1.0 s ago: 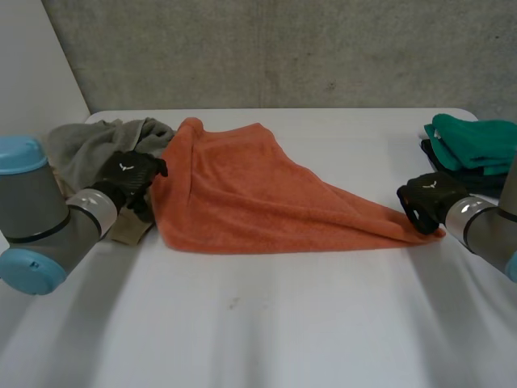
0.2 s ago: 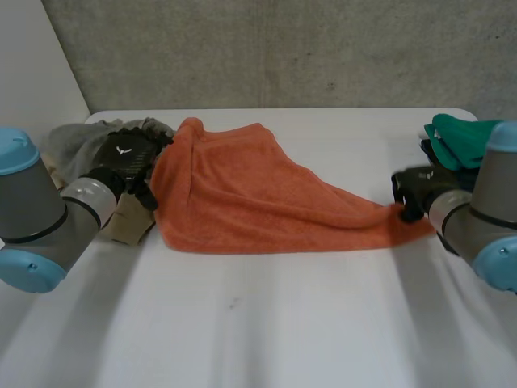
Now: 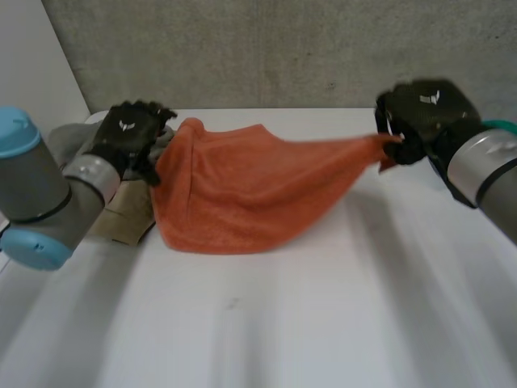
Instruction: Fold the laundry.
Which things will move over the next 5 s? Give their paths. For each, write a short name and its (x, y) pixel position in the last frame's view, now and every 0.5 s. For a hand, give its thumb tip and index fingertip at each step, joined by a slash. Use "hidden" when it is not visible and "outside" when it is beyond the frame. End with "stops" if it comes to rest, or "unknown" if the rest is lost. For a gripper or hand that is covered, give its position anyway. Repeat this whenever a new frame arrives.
orange towel: (246, 185) (264, 194) (303, 199) (297, 183) (304, 229) (292, 156) (279, 169) (259, 194) (225, 119) (190, 43) (194, 51)
left robot hand: (156, 183)/(175, 115) (209, 131)/(238, 74) (229, 89)/(244, 51) (240, 168)/(266, 112) (279, 264)/(303, 236) (228, 161)/(242, 133) (219, 185)/(232, 132) (241, 269)/(256, 195) outside outside outside
right robot hand: (387, 149)/(383, 135) (358, 109)/(351, 94) (385, 67)/(380, 49) (354, 27)/(347, 10) (351, 61)/(345, 48) (372, 56)/(365, 40) (377, 117)/(370, 102) (373, 185)/(364, 173) outside outside outside

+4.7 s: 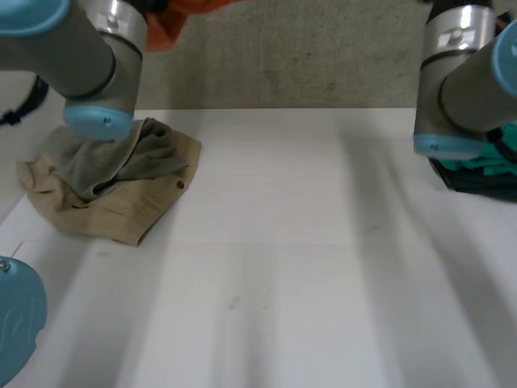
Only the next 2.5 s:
orange towel: (176, 13) (206, 76) (235, 139) (261, 180) (278, 127) (303, 69)
left robot hand: outside outside outside (148, 188)/(159, 168) (65, 32)/(71, 8) outside
right robot hand: outside outside outside (417, 166)/(409, 149) (510, 26)/(504, 6) outside

